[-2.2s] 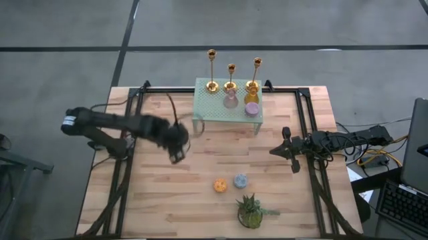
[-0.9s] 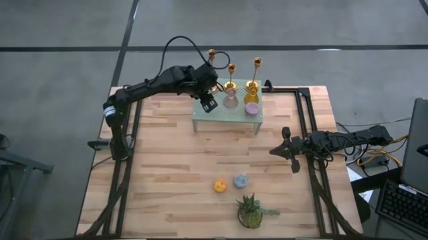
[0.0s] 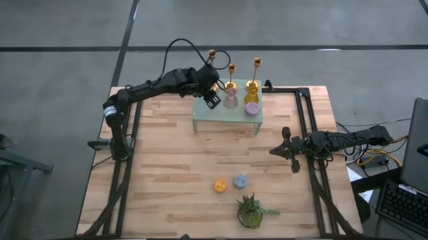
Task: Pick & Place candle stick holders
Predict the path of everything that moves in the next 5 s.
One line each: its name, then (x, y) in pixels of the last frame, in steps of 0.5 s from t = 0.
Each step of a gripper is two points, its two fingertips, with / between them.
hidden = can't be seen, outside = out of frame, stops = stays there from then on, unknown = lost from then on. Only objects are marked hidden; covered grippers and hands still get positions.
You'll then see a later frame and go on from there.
orange candle tin: (220, 185) (220, 185) (220, 185) (220, 185) (220, 185) (220, 186) (220, 187) (223, 185) (226, 171) (228, 133) (229, 113)
robot's left gripper: (207, 86)/(212, 92) (206, 86)/(213, 94) (202, 88)/(209, 98) (216, 145)/(218, 159) (218, 168)/(219, 181) (221, 179)/(222, 196) (223, 183)/(226, 199) (226, 185)/(227, 198) (229, 170)/(232, 184) (230, 123)/(237, 134) (229, 107)/(238, 115)

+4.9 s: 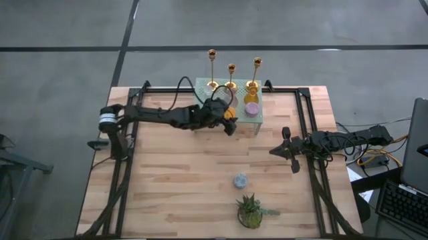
blue candle tin: (241, 181) (241, 181) (241, 181) (241, 181) (241, 181) (241, 181) (241, 181) (242, 175) (243, 167) (243, 158) (242, 156)
robot's left gripper: (228, 108)/(237, 117) (228, 106)/(237, 114) (227, 104)/(237, 113) (229, 105)/(238, 117) (236, 150)/(238, 166) (240, 166)/(240, 181) (242, 175)/(242, 190) (244, 175)/(244, 188) (241, 164)/(241, 178) (226, 143)/(229, 153) (235, 141)/(240, 154)

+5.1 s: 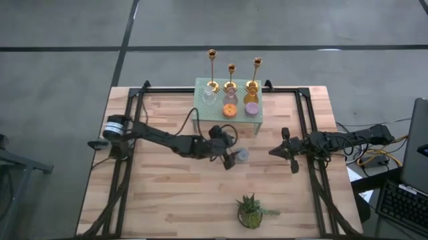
blue candle tin: (242, 155) (242, 155) (242, 156) (242, 156) (242, 157) (241, 157) (240, 154) (235, 147) (218, 123) (207, 109) (205, 109)
robot's left gripper: (234, 138)/(241, 151) (239, 141)/(245, 154) (244, 146)/(249, 159) (244, 148)/(249, 160) (245, 149)/(249, 160) (245, 150)/(249, 161) (243, 148)/(247, 160) (238, 139)/(242, 151) (215, 111)/(223, 122) (204, 100)/(214, 107) (204, 100)/(214, 107)

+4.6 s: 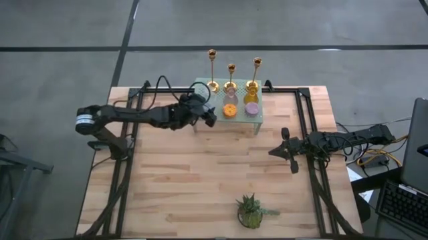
robot's left gripper: (204, 100)/(215, 106) (204, 100)/(215, 107) (204, 98)/(214, 105) (201, 92)/(212, 100) (212, 128)/(213, 130) (190, 148)/(190, 148) (170, 139)/(170, 141) (163, 138)/(163, 140) stops

